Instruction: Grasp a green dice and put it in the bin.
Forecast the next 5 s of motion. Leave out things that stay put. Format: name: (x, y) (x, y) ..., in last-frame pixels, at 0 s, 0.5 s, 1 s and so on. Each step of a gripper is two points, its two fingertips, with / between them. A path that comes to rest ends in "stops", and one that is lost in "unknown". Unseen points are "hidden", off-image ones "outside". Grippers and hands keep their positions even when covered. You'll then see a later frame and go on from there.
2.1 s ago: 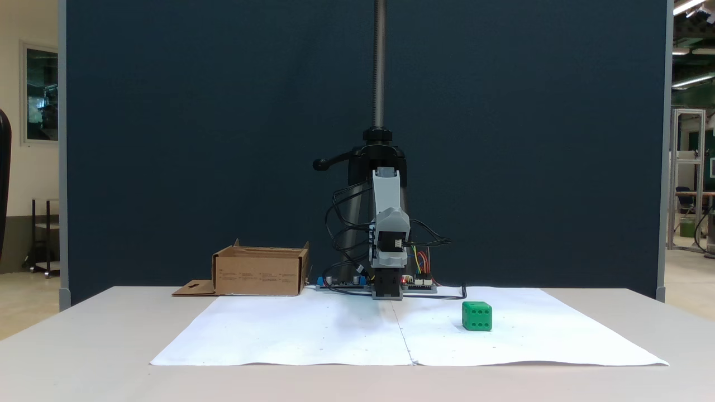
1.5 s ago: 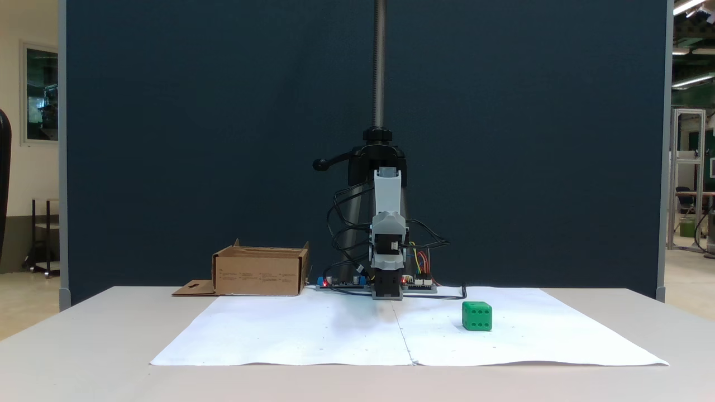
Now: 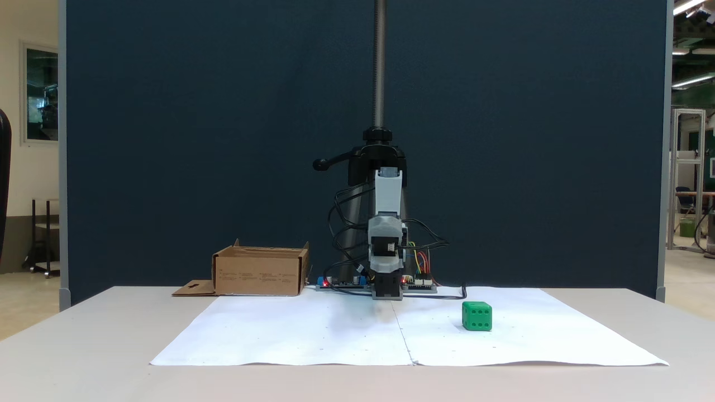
gripper: (385, 217)/(387, 250) (381, 235)/(384, 265) (405, 233)/(414, 250) (447, 254)/(449, 259) (469, 279)/(467, 280) (484, 298)/(479, 296) (489, 311)/(483, 307) (491, 318)/(485, 313) (488, 329)/(483, 322) stops

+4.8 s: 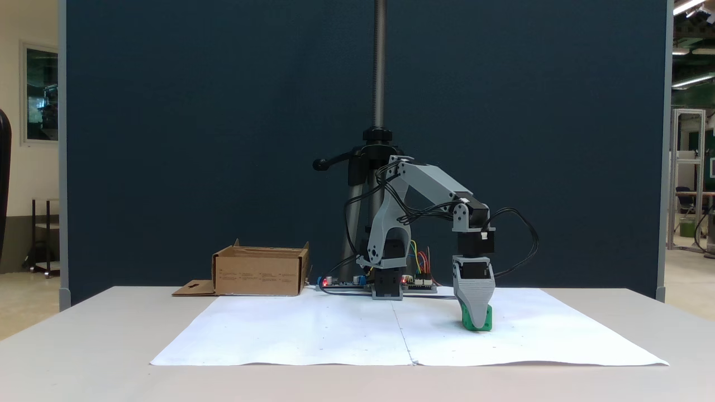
green dice: (477, 316) (476, 316) (472, 313) (450, 297) (428, 281) (338, 246) (269, 202) (259, 216) (262, 244) hidden hidden
gripper: (488, 332)/(482, 325) (485, 332)/(481, 326) (485, 334)/(481, 328) (485, 333)/(482, 329) (449, 306)/(454, 306) (328, 254)/(343, 262) (240, 180)/(251, 193) (239, 209)/(250, 219) (244, 246)/(257, 252) (235, 256)/(259, 263) (222, 177)/(239, 197)

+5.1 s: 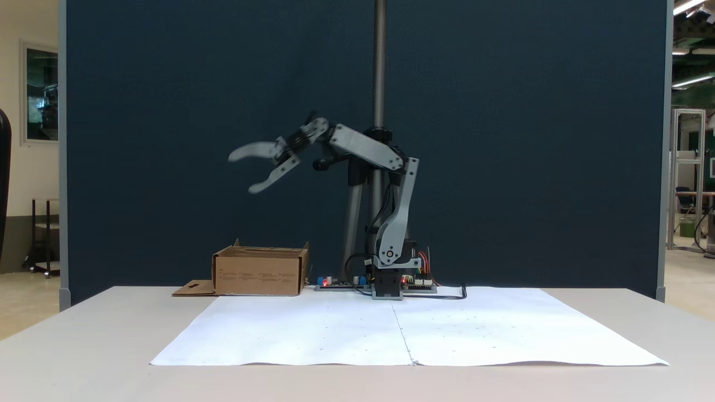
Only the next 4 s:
gripper: (227, 153)/(241, 177) (274, 157)/(296, 187) (364, 246)/(378, 268) (386, 272)/(391, 296) (394, 262)/(398, 291) (397, 228)/(401, 264) (395, 228)/(399, 263) (394, 228)/(398, 263) (391, 218)/(396, 255)

